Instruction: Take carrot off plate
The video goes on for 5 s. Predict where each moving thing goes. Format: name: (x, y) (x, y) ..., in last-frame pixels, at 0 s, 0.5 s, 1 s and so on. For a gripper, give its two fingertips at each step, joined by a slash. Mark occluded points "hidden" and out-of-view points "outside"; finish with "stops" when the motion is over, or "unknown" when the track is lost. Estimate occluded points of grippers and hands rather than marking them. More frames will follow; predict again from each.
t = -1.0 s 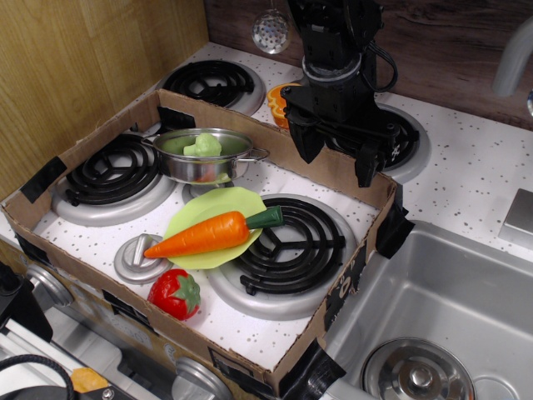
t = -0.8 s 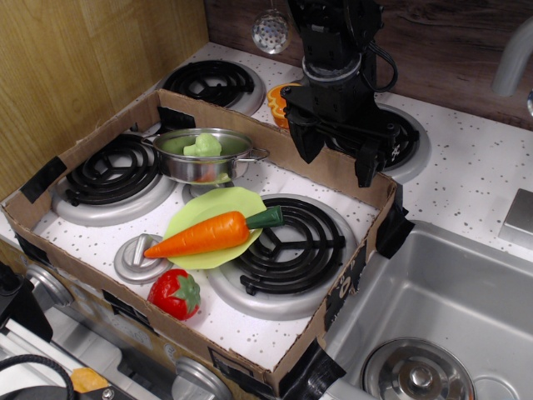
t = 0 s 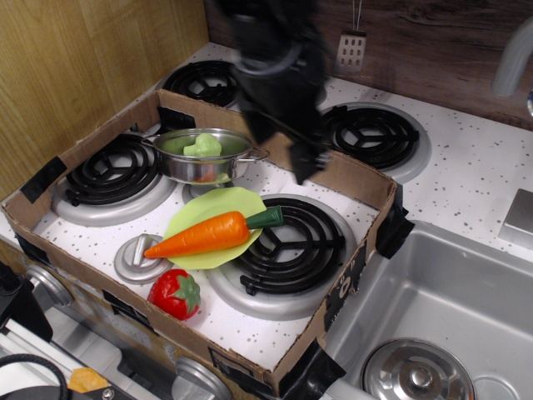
orange toy carrot: (215, 233) (215, 233) (215, 233) (214, 232) (211, 231) (205, 227) (193, 209) (213, 183) (271, 177) (286, 231) (292, 238)
black robot gripper: (259, 144)/(301, 182) (194, 173)/(221, 218) (174, 213)/(199, 260) (188, 222)/(212, 266) (198, 233)/(212, 264) (195, 228)/(208, 255) (185, 210)/(198, 235) (206, 186)/(225, 207) (257, 185)/(288, 202) (270, 236)/(302, 255) (272, 242)/(307, 262)

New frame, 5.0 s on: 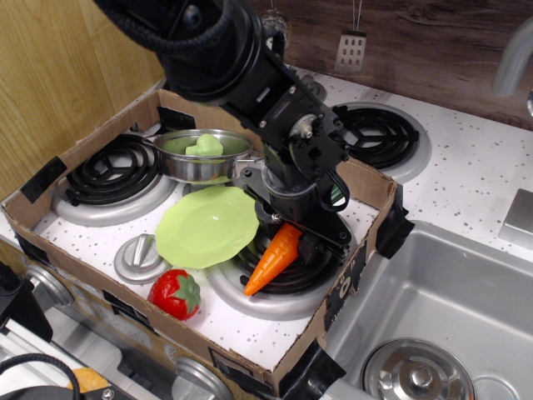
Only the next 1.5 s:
orange toy carrot: (292, 238) (317, 249) (333, 254) (335, 256)
black robot gripper: (272, 242)/(307, 262) (278, 225)/(334, 267) (300, 193)/(356, 238) (309, 181)/(363, 227)

